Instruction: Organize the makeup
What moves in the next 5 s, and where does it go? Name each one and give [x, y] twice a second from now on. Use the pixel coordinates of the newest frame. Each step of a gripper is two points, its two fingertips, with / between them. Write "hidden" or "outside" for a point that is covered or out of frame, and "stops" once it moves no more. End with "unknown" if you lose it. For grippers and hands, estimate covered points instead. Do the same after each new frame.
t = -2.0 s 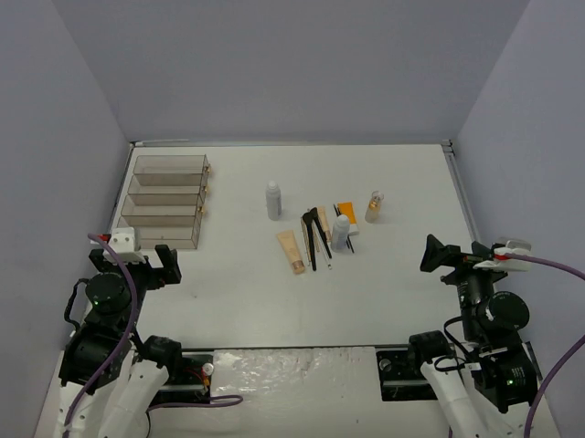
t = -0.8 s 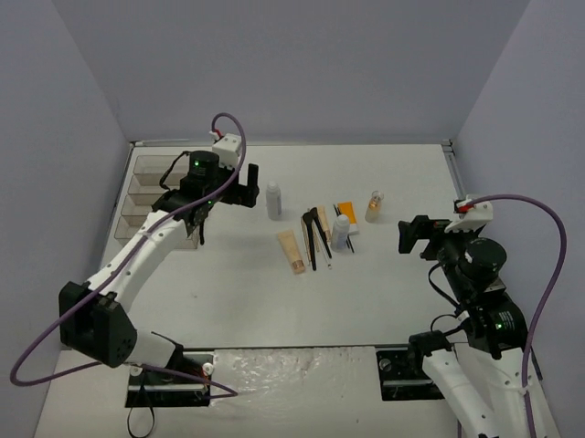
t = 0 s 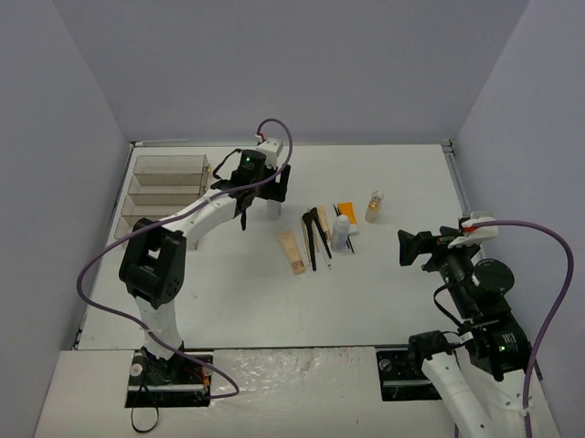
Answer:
white bottle: [273, 201] [273, 201] [273, 201] [272, 200] [248, 186] [157, 133] [144, 150] [145, 154] stops
robot's left gripper: [264, 184]/[287, 191] [265, 185]/[287, 191] [266, 190]/[287, 196] [270, 191]/[282, 195] [241, 165]/[254, 167] [145, 123]/[159, 120] [135, 143]/[148, 140] [136, 148]/[148, 145] [139, 154]/[151, 151] [130, 164]/[159, 156] [174, 140]/[208, 139]
robot's right gripper: [400, 231]/[440, 226] [401, 234]/[441, 229] [401, 235]/[441, 230] [402, 236]/[442, 231] [396, 232]/[435, 227] [386, 230]/[423, 222] [382, 231]/[418, 222] [381, 233]/[417, 225] [381, 234]/[417, 225] [382, 235]/[417, 226] [388, 233]/[425, 222]

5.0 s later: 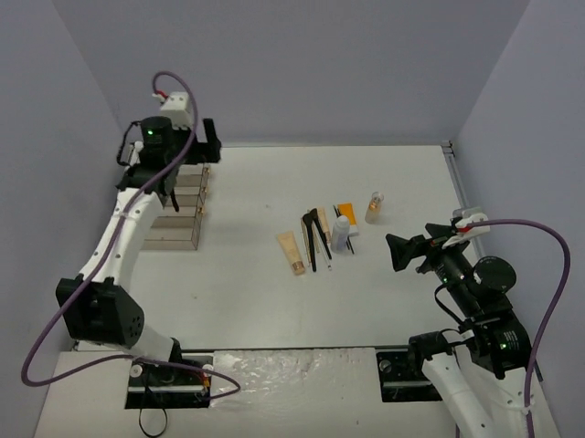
white bottle: [340, 232] [340, 232] hidden hidden [340, 232] [291, 199] [238, 163] [184, 153] [161, 151] [165, 154] [166, 157]
robot's left gripper: [187, 143]/[221, 144] [296, 211]/[322, 230] [324, 218]/[349, 238] [331, 218]/[353, 236] [338, 223]/[348, 231] [335, 217]/[346, 225] [239, 152]/[254, 155] [155, 137]/[169, 134] [152, 146]/[165, 142] [157, 150]/[169, 147] [160, 155]/[172, 152]
robot's right gripper: [388, 233]/[425, 222] [390, 237]/[428, 226] [392, 239]/[430, 228] [393, 240]/[430, 229] [394, 241]/[431, 230] [394, 241]/[432, 230] [386, 232]/[423, 223] [381, 232]/[417, 222] [378, 235]/[413, 225] stops

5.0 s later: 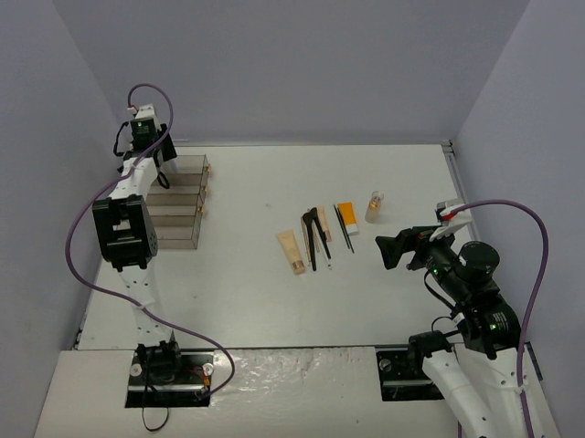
clear bottle with gold collar: [374, 206] [374, 206] [374, 206] [374, 206] [374, 206] [374, 206] [372, 206] [326, 215] [255, 228] hidden [252, 240]
robot's left gripper: [160, 155]/[172, 152] [156, 158]/[176, 152] [140, 165]/[170, 152] [151, 202]/[185, 192] [176, 227]/[211, 229] [177, 228]/[211, 229] [177, 228]/[212, 229] [175, 228]/[210, 229] [162, 227]/[199, 225] [164, 227]/[201, 225] [172, 226]/[208, 226]
robot's right gripper: [377, 237]/[412, 227] [377, 238]/[411, 228] [381, 228]/[416, 226] [365, 216]/[396, 217] [359, 214]/[386, 214] [365, 205]/[388, 205] [369, 201]/[379, 200] [326, 189]/[336, 185] [248, 229]/[255, 221] [243, 240]/[251, 231] [246, 247]/[266, 222]

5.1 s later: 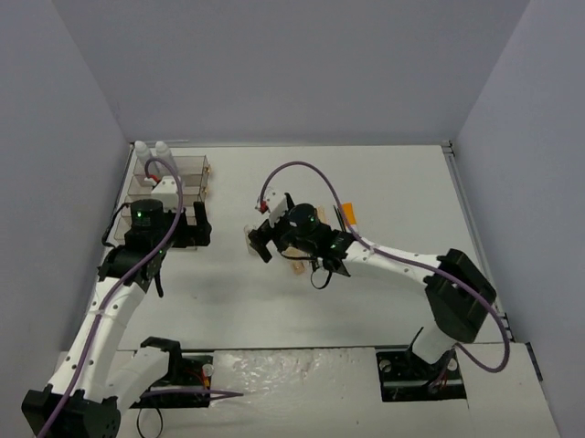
clear bottle with gold collar: [252, 240] [252, 240] [252, 240] [252, 240] hidden hidden hidden [193, 152] [190, 155] hidden hidden
robot's left gripper: [175, 225]/[210, 226] [213, 226]/[246, 232] [234, 226]/[265, 232] [238, 232]/[264, 235] [246, 235]/[257, 236] [225, 185]/[237, 186] [186, 140]/[197, 139] [187, 147]/[197, 146] [184, 152]/[195, 150] [180, 164]/[190, 163] [176, 171]/[196, 167]
robot's right gripper: [252, 243]/[273, 217] [323, 225]/[359, 209] [349, 233]/[386, 220] [349, 234]/[386, 221] [348, 235]/[385, 222] [350, 235]/[387, 222] [344, 238]/[380, 223] [341, 239]/[376, 224] stops

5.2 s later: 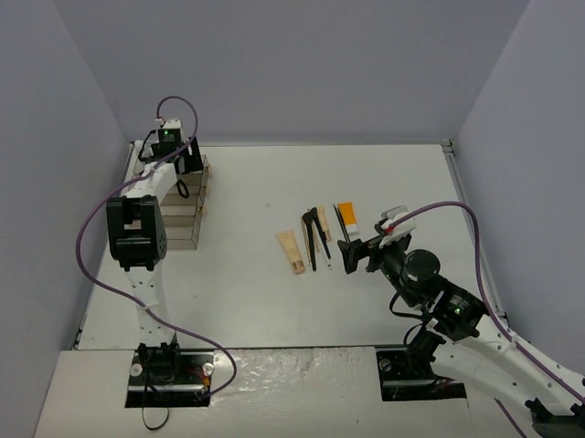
beige cosmetic tube: [291, 252] [291, 252] [291, 252] [291, 252] [290, 252] [273, 244] [237, 222] [186, 191] [165, 181] [164, 185] [175, 193]
robot's left gripper: [173, 171]/[196, 166] [162, 175]/[193, 163] [234, 241]/[267, 235] [264, 254]/[295, 244] [274, 262]/[300, 254] [281, 261]/[286, 259] [225, 222]/[229, 218] [173, 193]/[175, 188] [174, 185]/[175, 180] [169, 191]/[170, 183] [169, 193]/[170, 175]
robot's right gripper: [339, 241]/[374, 225] [342, 239]/[377, 225] [337, 245]/[372, 234] [346, 242]/[381, 233] [349, 244]/[384, 236] stops

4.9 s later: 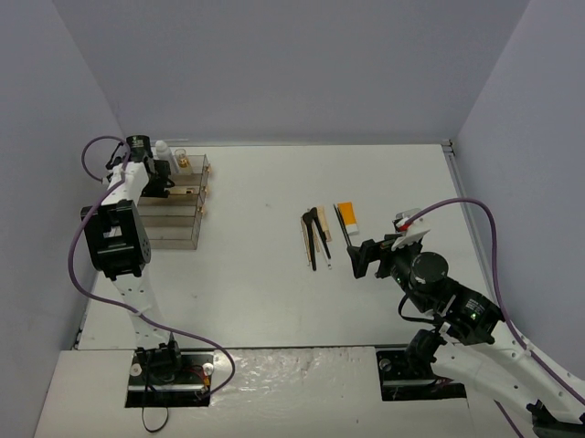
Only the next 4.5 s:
orange tube with white cap: [348, 218] [348, 218] [348, 218] [348, 218] [349, 217] [352, 214] [354, 216] [346, 217] [297, 217] [276, 237]
robot's left gripper: [169, 193]/[169, 178] [165, 191]/[169, 165] [143, 211]/[168, 186] [171, 233]/[202, 225] [172, 232]/[204, 226] [173, 232]/[205, 226] [174, 232]/[205, 226] [186, 234]/[216, 228] [240, 229]/[267, 224] [261, 226]/[284, 221]
robot's right gripper: [348, 247]/[384, 235] [339, 244]/[374, 233] [343, 229]/[373, 227] [351, 219]/[370, 218] [348, 223]/[365, 222] [352, 221]/[369, 220] [353, 220]/[367, 217] [357, 224]/[366, 222] [294, 231]/[303, 224] [276, 245]/[284, 238]

